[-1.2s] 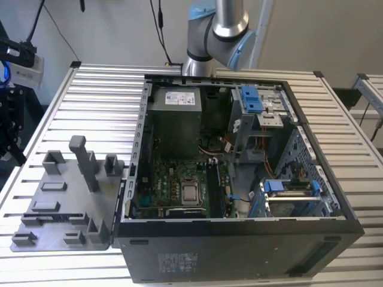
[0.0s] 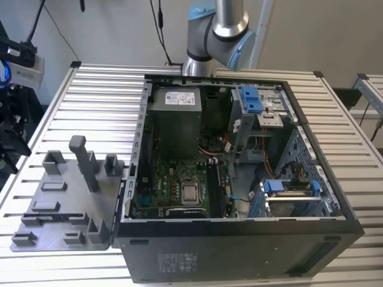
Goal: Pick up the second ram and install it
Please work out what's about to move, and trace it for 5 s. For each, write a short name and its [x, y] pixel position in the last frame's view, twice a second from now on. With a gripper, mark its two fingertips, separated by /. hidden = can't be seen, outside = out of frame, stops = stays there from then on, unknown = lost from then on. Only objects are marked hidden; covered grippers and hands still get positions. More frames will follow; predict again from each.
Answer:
black two-finger gripper: [28, 155]/[14, 173] [29, 156]/[16, 175] [31, 157]/[18, 177] [32, 158]/[19, 180] [33, 159]/[20, 181] [34, 160]/[21, 183] [35, 162]/[22, 184] [36, 164]/[24, 186] [38, 166]/[25, 188] [39, 168]/[27, 191] [40, 170]/[29, 193]

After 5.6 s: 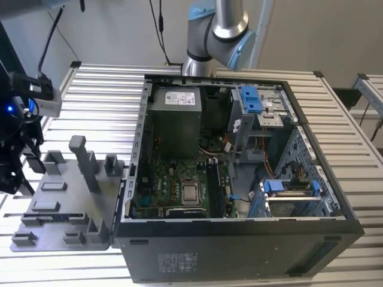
black two-finger gripper: [42, 173]/[31, 195] [43, 174]/[31, 196] [44, 175]/[32, 197] [45, 176]/[33, 198] [46, 177]/[34, 199] [46, 178]/[35, 200] [47, 179]/[35, 201] [47, 181]/[36, 202] [48, 182]/[37, 204] [49, 184]/[38, 205] [50, 186]/[39, 208]

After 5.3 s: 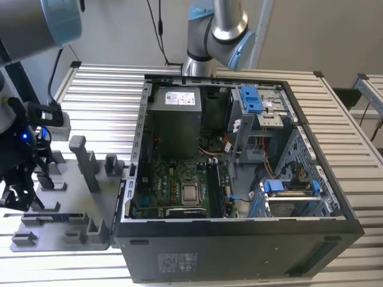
black two-finger gripper: [51, 189]/[41, 210] [52, 194]/[42, 215] [52, 197]/[44, 219] [53, 200]/[45, 221] [54, 203]/[46, 224] [56, 205]/[47, 226] [56, 206]/[48, 227] stops

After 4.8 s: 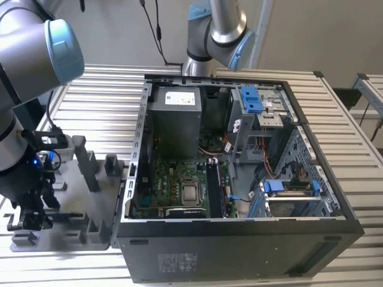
RAM stick: [54, 218] [54, 217] [54, 217] [54, 217] [54, 216] [54, 216] [53, 216] [52, 214] [51, 213] [50, 211] [49, 209]
black two-finger gripper: [56, 207]/[48, 228] [55, 210]/[50, 224] [54, 213]/[51, 220] [53, 215]/[51, 218] [53, 215]/[51, 218] [53, 215]/[51, 218] [53, 214]/[51, 217] [52, 213]/[50, 216] [51, 211]/[49, 214] [50, 209]/[48, 212] [49, 207]/[47, 210]

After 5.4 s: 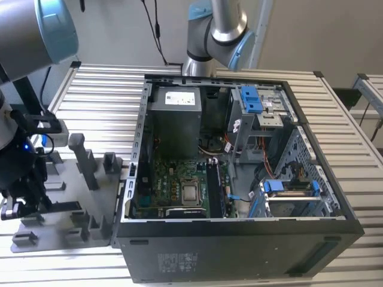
RAM stick: [48, 207] [47, 205] [45, 201] [44, 199] [42, 197] [42, 195] [41, 193] [40, 192] [39, 191] stops
black two-finger gripper: [48, 206]/[46, 209] [46, 202]/[44, 205] [44, 199]/[42, 202] [42, 196]/[40, 199] [41, 194]/[39, 197] [40, 193]/[38, 196] [39, 191]/[37, 194] [38, 190]/[36, 193] stops

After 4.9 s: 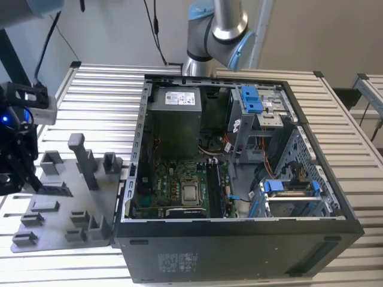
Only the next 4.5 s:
RAM stick: [38, 190] [37, 188] [35, 186] [34, 184] [32, 181] [30, 178] [28, 175] [26, 172] [24, 169] [23, 167]
black two-finger gripper: [38, 187]/[35, 190] [37, 186]/[35, 189] [35, 183]/[33, 186] [34, 181]/[31, 184] [31, 178]/[29, 181] [29, 175]/[27, 178] [27, 172]/[25, 175] [25, 169]/[22, 172] [24, 166]/[21, 169] [23, 164]/[20, 167]

